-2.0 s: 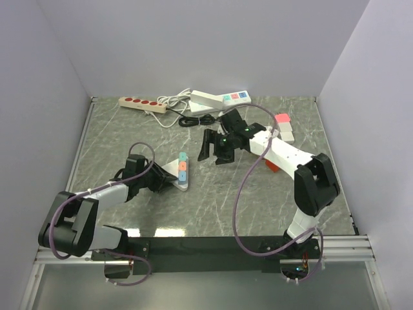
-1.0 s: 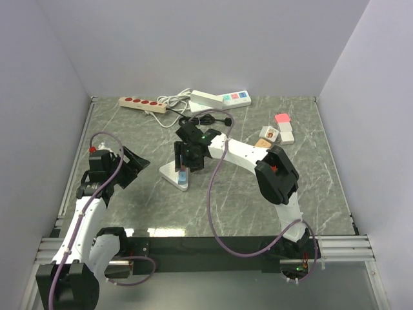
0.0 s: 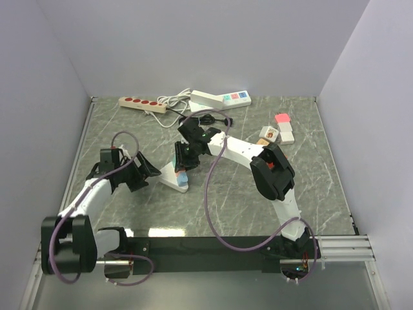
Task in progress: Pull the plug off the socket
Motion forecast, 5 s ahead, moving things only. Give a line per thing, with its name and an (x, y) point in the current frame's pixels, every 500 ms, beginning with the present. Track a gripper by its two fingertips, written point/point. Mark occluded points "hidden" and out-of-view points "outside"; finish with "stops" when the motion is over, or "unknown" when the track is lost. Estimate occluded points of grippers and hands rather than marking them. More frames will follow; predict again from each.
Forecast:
white triangular socket: (176, 176) (176, 177) (176, 178) (175, 177) (175, 177) (175, 177) (179, 177) (185, 179) (189, 181) stops
salmon pink plug: (181, 170) (182, 171) (182, 172) (192, 162) (218, 148) (251, 147) (260, 149) (262, 150) hidden hidden hidden
teal plug: (177, 161) (178, 162) (178, 163) (180, 161) (179, 161) (179, 161) (185, 161) (192, 164) (196, 165) stops
light blue plug: (183, 179) (184, 179) (186, 180) (187, 179) (185, 179) (185, 180) (190, 180) (196, 183) (200, 185) stops
red cube adapter: (276, 160) (276, 160) (276, 160) (276, 160) (276, 160) (277, 161) (283, 168) stops
tan cube adapter: (262, 148) (262, 148) (262, 148) hidden (261, 150) (263, 151) (274, 155) (277, 156) (277, 156) hidden hidden
robot's left gripper: (148, 183)/(160, 173) (159, 181)/(168, 175) (165, 174)/(170, 172) (165, 173)/(170, 170) (163, 174)/(168, 170) (164, 173)/(169, 170) (170, 173)/(174, 170) (178, 175)/(181, 172) (181, 176)/(185, 174) (182, 176)/(186, 174) (182, 172)/(186, 170)
robot's right gripper: (176, 171)/(182, 171) (175, 174)/(181, 174) (178, 172)/(184, 172) (195, 159)/(200, 160) (216, 151)/(222, 153) (248, 144)/(253, 147) (258, 136)/(271, 144) (235, 126)/(252, 133) (195, 160)/(212, 161) (194, 168)/(199, 169) (197, 162)/(202, 163)

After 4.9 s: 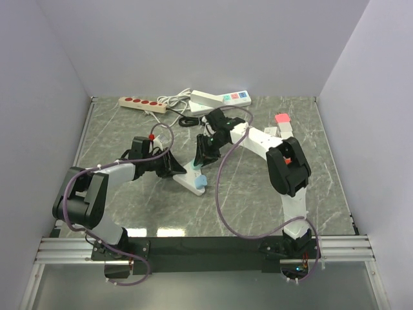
white triangular socket: (190, 178) (192, 180) (191, 181) (190, 182) (189, 182) (189, 182) (189, 181) (189, 180) (190, 180) (189, 177) (183, 161)
teal plug: (197, 164) (201, 167) (226, 160) (251, 154) (261, 160) (256, 164) hidden hidden (255, 165) stops
light blue plug: (201, 181) (203, 185) (201, 186) (200, 187) (199, 187) (200, 187) (200, 186) (200, 186) (220, 156) (246, 154) (266, 160)
tan cube adapter: hidden hidden hidden (277, 156) (289, 154) (290, 154) (290, 154) (290, 154) hidden hidden (290, 154)
robot's left gripper: (181, 174)/(185, 172) (184, 174)/(188, 172) (181, 177)/(185, 175) (181, 178)/(185, 175) (181, 178)/(185, 175) (181, 178)/(185, 175) (181, 176)/(185, 174) (180, 176)/(185, 173) (180, 178)/(184, 175) (180, 178)/(184, 175) (172, 158)/(177, 155)
robot's right gripper: (196, 164)/(201, 165) (199, 168)/(205, 169) (211, 137)/(216, 138) (250, 152)/(256, 155) (257, 149)/(273, 158) (214, 154)/(232, 158) (192, 183)/(209, 183) (195, 187)/(201, 187) (216, 155)/(221, 156) (258, 149)/(263, 152) (259, 155)/(272, 164)

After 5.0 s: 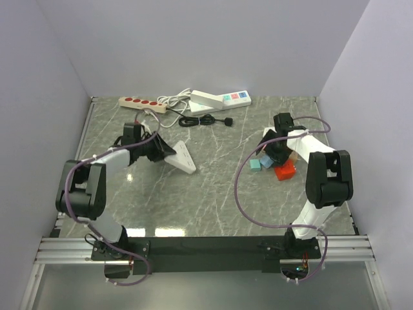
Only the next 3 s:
white triangular socket: (181, 158) (163, 138) (154, 124) stops
robot's left gripper: (171, 155)/(175, 152) (149, 138)/(151, 132) (145, 125)/(145, 119) (143, 132)/(144, 116) (140, 136)/(146, 120) (135, 146)/(146, 137) (140, 157)/(152, 150)
robot's right gripper: (258, 155)/(273, 165) (257, 140)/(273, 153) (250, 140)/(266, 152) (245, 140)/(261, 151) (246, 137)/(262, 146) (254, 155)/(269, 161) (267, 174)/(283, 180)

